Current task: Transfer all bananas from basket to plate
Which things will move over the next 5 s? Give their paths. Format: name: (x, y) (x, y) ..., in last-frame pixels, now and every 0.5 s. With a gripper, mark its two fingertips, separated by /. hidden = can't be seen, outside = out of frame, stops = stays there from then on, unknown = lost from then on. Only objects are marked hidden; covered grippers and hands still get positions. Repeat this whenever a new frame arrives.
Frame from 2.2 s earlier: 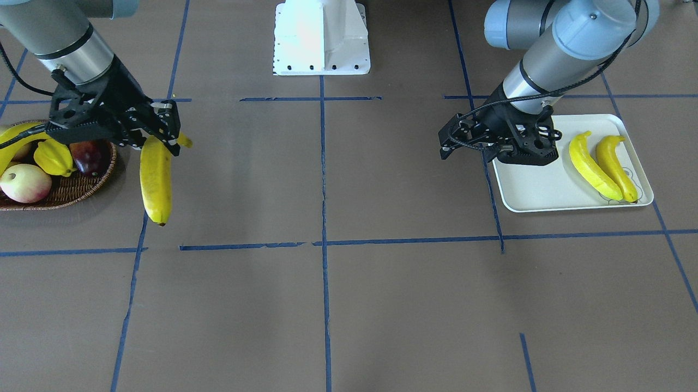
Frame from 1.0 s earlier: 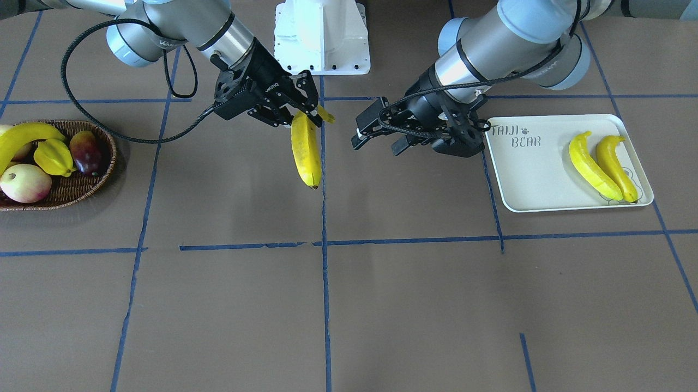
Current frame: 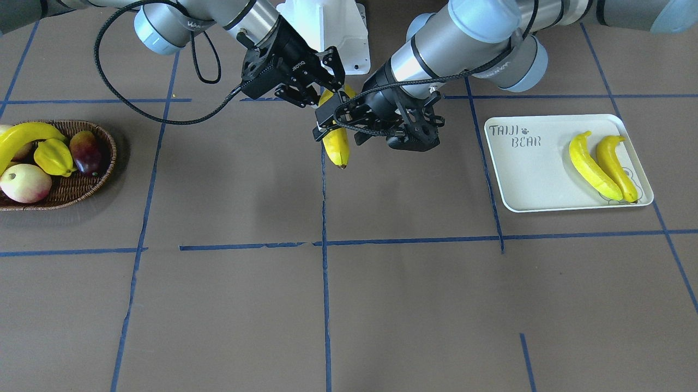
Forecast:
yellow banana: (335, 128) (337, 128) (339, 127) (340, 127) (354, 133) (411, 158) (468, 183) (548, 179) (571, 176) stops
robot's left gripper: (354, 142)/(316, 137) (346, 140)/(314, 137) (335, 141)/(320, 139) (334, 140)/(321, 139) (349, 151)/(335, 150) (428, 191)/(417, 194) (508, 207)/(500, 214) (565, 196)/(557, 203) (586, 191)/(577, 197) (593, 188)/(573, 200) (602, 177)/(577, 188)
robot's right gripper: (348, 105)/(333, 113) (350, 103)/(334, 112) (350, 104)/(334, 113) (354, 99)/(320, 118) (346, 103)/(309, 121) (312, 126)/(273, 134) (265, 147)/(222, 147) (209, 165)/(162, 167) (193, 168)/(146, 170) (192, 168)/(145, 170) (177, 171)/(128, 173)

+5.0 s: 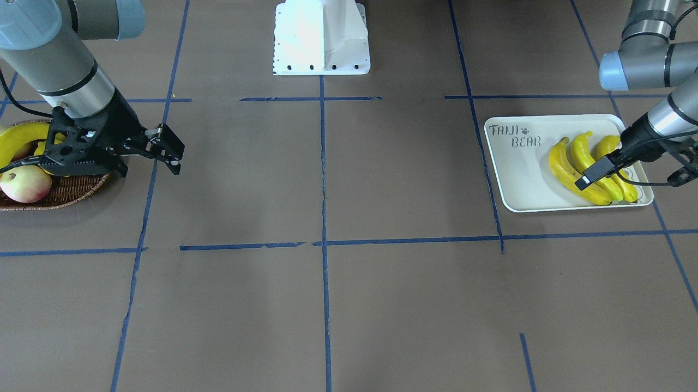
robot's left gripper: (603, 176)/(578, 187) (604, 153)/(570, 153) (593, 151)/(556, 147) (586, 152)/(548, 146) stops
robot's right gripper: (175, 171)/(126, 173) (90, 155)/(38, 161) (30, 125)/outside (2, 132)/outside outside (21, 137)/outside (34, 130)/(2, 121) (39, 133)/(7, 125) (37, 137)/(11, 130) (33, 136)/(18, 133) (33, 128)/(18, 124)

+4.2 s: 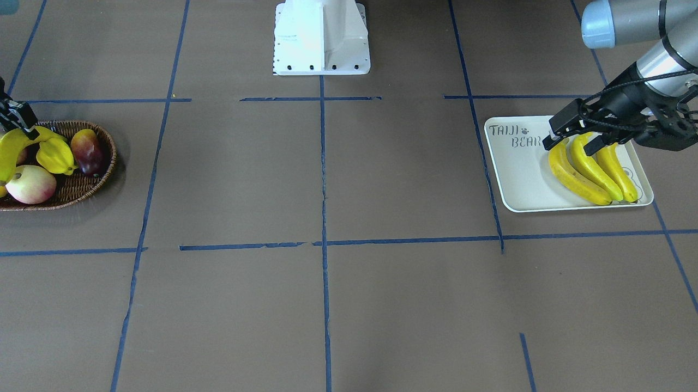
bright yellow curved banana: (15, 146) (16, 135) (17, 124) (78, 141) (157, 166) (227, 182) (272, 169) (318, 156) (334, 151) stops
robot's left gripper: (584, 153)/(546, 147) (583, 153)/(545, 147) (583, 152)/(545, 146) (576, 154)/(537, 149) (518, 160)/(478, 152) (476, 165)/(436, 157) (423, 170)/(384, 170) (387, 164)/(348, 165) (366, 159)/(326, 159) (356, 159)/(317, 159) (347, 161)/(319, 161)
robot's right gripper: (35, 137)/(16, 132) (33, 134)/(18, 130) (35, 119)/(20, 116) (50, 123)/(33, 120) (146, 156)/(126, 156) (240, 162)/(221, 165) (302, 151)/(283, 153) (334, 136)/(315, 138) (342, 131)/(323, 133) (346, 129)/(327, 131) (347, 128)/(328, 130)

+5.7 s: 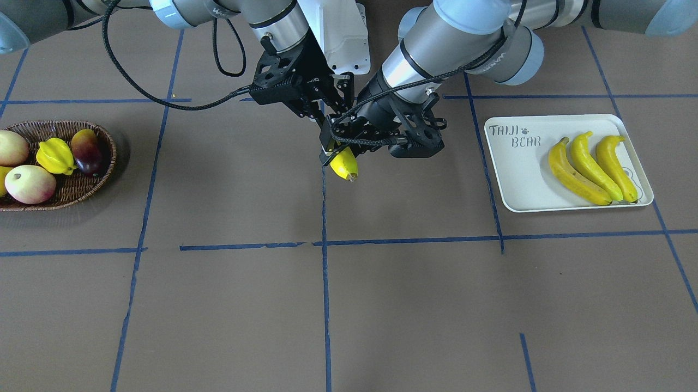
bright yellow curved banana: (340, 148) (387, 156) (433, 165) (482, 163) (529, 160) (553, 165) (552, 170) (549, 175) stops
robot's left gripper: (342, 162)/(323, 162) (354, 168)/(336, 168) (427, 184)/(414, 188) (494, 177)/(484, 184) (540, 171)/(531, 178) (562, 173)/(552, 180) (559, 183)/(548, 191) (590, 182)/(566, 196) (672, 173)/(634, 178) outside outside
robot's right gripper: (347, 128)/(326, 131) (349, 127)/(306, 133) (312, 150)/(268, 150) (244, 175)/(196, 171) (150, 190)/(98, 190) (99, 193)/(43, 196) (97, 192)/(42, 195) (91, 191)/(36, 195) (14, 182)/outside outside outside

